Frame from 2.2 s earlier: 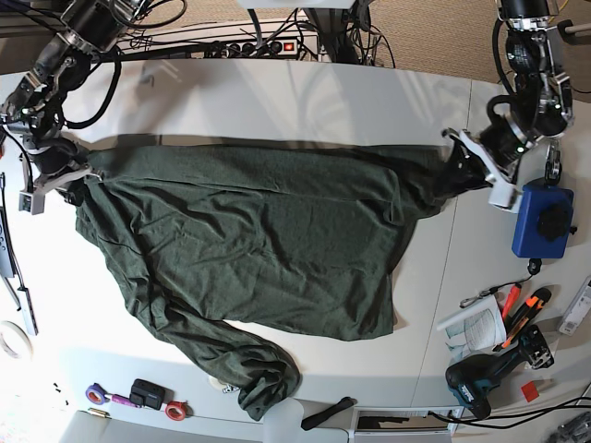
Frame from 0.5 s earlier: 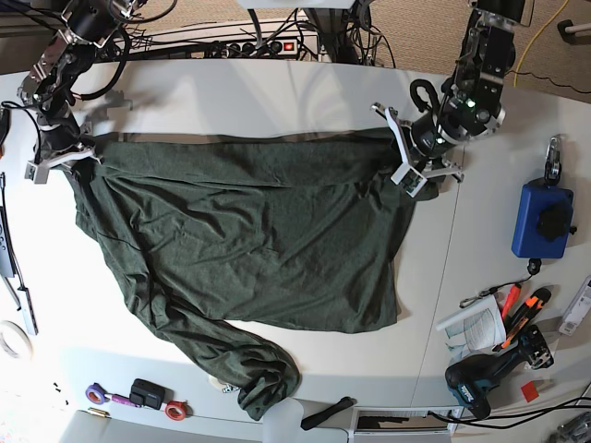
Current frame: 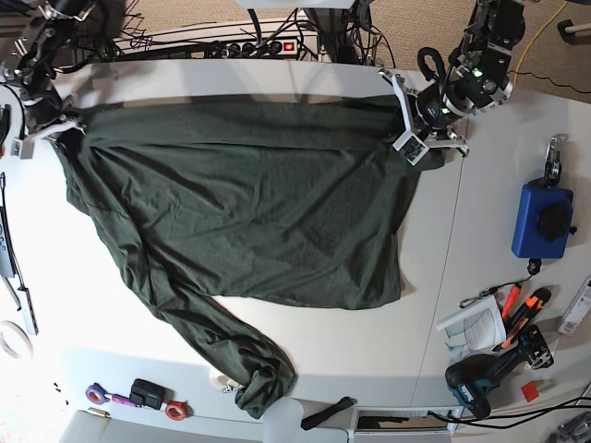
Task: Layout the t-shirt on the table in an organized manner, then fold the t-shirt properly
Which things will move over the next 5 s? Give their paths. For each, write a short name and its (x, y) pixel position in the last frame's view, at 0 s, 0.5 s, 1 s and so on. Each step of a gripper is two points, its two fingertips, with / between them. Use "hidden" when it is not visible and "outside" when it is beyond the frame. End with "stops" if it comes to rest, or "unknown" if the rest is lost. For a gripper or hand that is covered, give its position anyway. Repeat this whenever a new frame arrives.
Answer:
robot's left gripper: (394, 141)/(393, 140) (396, 137)/(395, 136) (398, 134)/(397, 133) (412, 150)/(397, 139) (403, 177)/(387, 164) (403, 192)/(386, 180) (391, 190)/(374, 179) (388, 191)/(371, 180) (388, 204)/(371, 193) stops
robot's right gripper: (83, 137)/(83, 137) (86, 128)/(85, 128) (88, 124)/(87, 124) (97, 132)/(88, 127) (93, 150)/(84, 144) (82, 181)/(73, 175) (89, 255)/(76, 251) (148, 265)/(128, 259) (155, 267)/(133, 261) (140, 274)/(119, 267) (146, 255)/(129, 250)

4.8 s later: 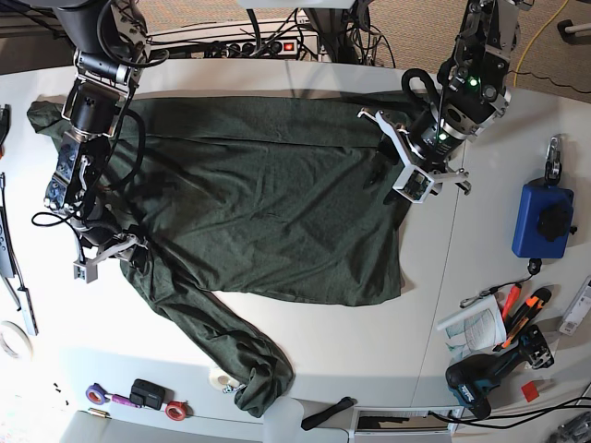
dark green long-sleeved t-shirt: (242, 209) (242, 209) (242, 209) (242, 209) (239, 212) (236, 214) (236, 214) (236, 214) (237, 214) (237, 214) (230, 216)
robot's left gripper: (388, 205)/(370, 193) (380, 209)/(362, 197) (356, 263)/(355, 262) (368, 289)/(367, 289) (370, 276)/(369, 276) (371, 276)/(370, 276) stops
robot's right gripper: (148, 257)/(127, 250) (140, 255)/(136, 254) (138, 256)/(137, 256) (138, 256)/(137, 256) (125, 263)/(123, 262) (104, 287)/(103, 286) (101, 289)/(82, 283) (107, 278)/(89, 271) (132, 274)/(114, 267) (126, 271)/(124, 270) (89, 273)/(88, 273)

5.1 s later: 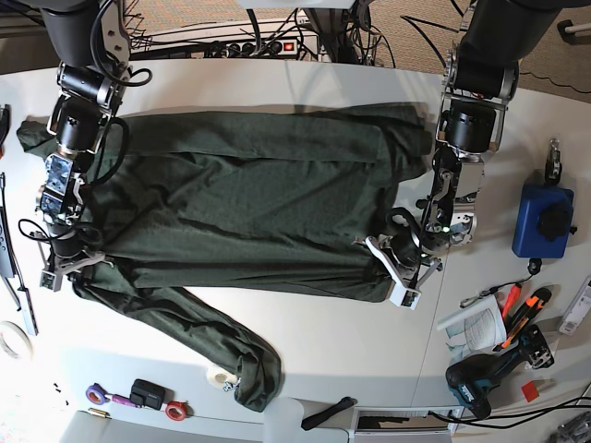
robot's left gripper: (375, 275)/(374, 275) (375, 275)/(374, 275) (375, 275)/(374, 275) (375, 275)/(374, 275) (376, 277)/(374, 277) (388, 295)/(365, 290) (381, 303)/(355, 297) (378, 296)/(353, 290) (386, 292)/(360, 288) (430, 295)/(406, 297) (429, 285)/(407, 292)
robot's right gripper: (82, 276)/(81, 275) (78, 276)/(76, 275) (79, 272)/(77, 272) (78, 278)/(64, 274) (77, 282)/(63, 278) (74, 273)/(60, 268) (87, 269)/(62, 260) (99, 278)/(78, 265) (97, 267)/(87, 261) (93, 263)/(92, 262) (89, 261)/(88, 260)

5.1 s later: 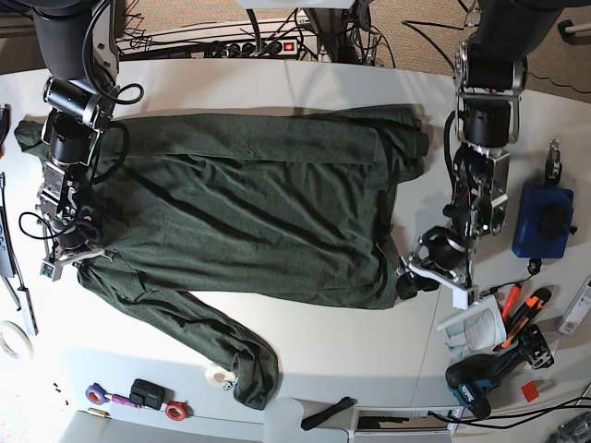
dark green long-sleeved t-shirt: (227, 219) (227, 219) (227, 219) (227, 219) (228, 219) (228, 218) (225, 210) (219, 200) (217, 196) stops
robot's left gripper: (427, 287)/(405, 294) (407, 289)/(385, 295) (396, 287)/(375, 293) (381, 286)/(364, 290) (362, 300)/(361, 300) (362, 299)/(361, 299) (362, 292)/(361, 292) (345, 258)/(344, 257) (376, 229)/(376, 228) (380, 226)/(379, 226) (384, 235)/(383, 234)
robot's right gripper: (89, 261)/(88, 260) (90, 261)/(89, 261) (98, 263)/(97, 263) (98, 264)/(97, 263) (100, 264)/(98, 263) (110, 274)/(109, 274) (90, 259)/(89, 259) (50, 251)/(49, 250) (52, 237)/(50, 236) (54, 236)/(53, 235) (57, 233)/(56, 233)

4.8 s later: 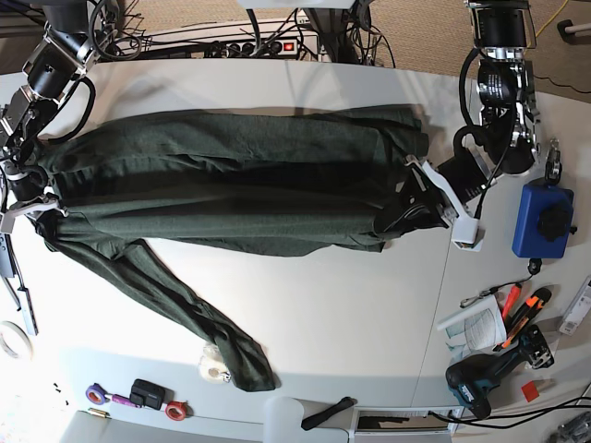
robot's left gripper: (383, 236)/(383, 235) (392, 241)/(377, 230) (394, 244)/(378, 233) (375, 246)/(360, 236) (342, 233)/(326, 222) (330, 226)/(314, 213) stops
robot's right gripper: (56, 235)/(55, 234) (64, 235)/(51, 229) (69, 233)/(51, 224) (46, 233)/(26, 222) (16, 246)/outside (104, 308)/(77, 309) (131, 282)/(106, 283) (131, 284)/(105, 285) (133, 270)/(107, 270) (121, 269)/(120, 269) (110, 278)/(109, 278)

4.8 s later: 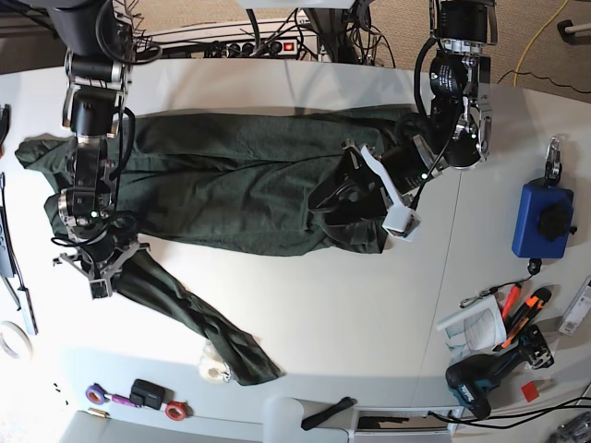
dark green long-sleeved t-shirt: (220, 194) (221, 191) (223, 189) (223, 188) (223, 188) (223, 188) (223, 188) (225, 188) (226, 186) (228, 181) (228, 180)
robot's left gripper: (332, 224)/(316, 211) (332, 223)/(316, 210) (332, 223)/(316, 210) (332, 223)/(316, 210) (332, 223)/(316, 210) (332, 223)/(316, 210) (332, 223)/(316, 210) (332, 223)/(316, 210) (332, 224)/(316, 211) (378, 253)/(362, 243) (407, 254)/(390, 245)
robot's right gripper: (114, 281)/(113, 282) (109, 267)/(108, 267) (149, 207)/(148, 208) (190, 188)/(179, 191) (177, 254)/(162, 258) (204, 309)/(181, 309) (229, 310)/(209, 309) (223, 317)/(222, 317) (258, 300)/(257, 300) (335, 230)/(334, 231) (369, 186)/(368, 187)

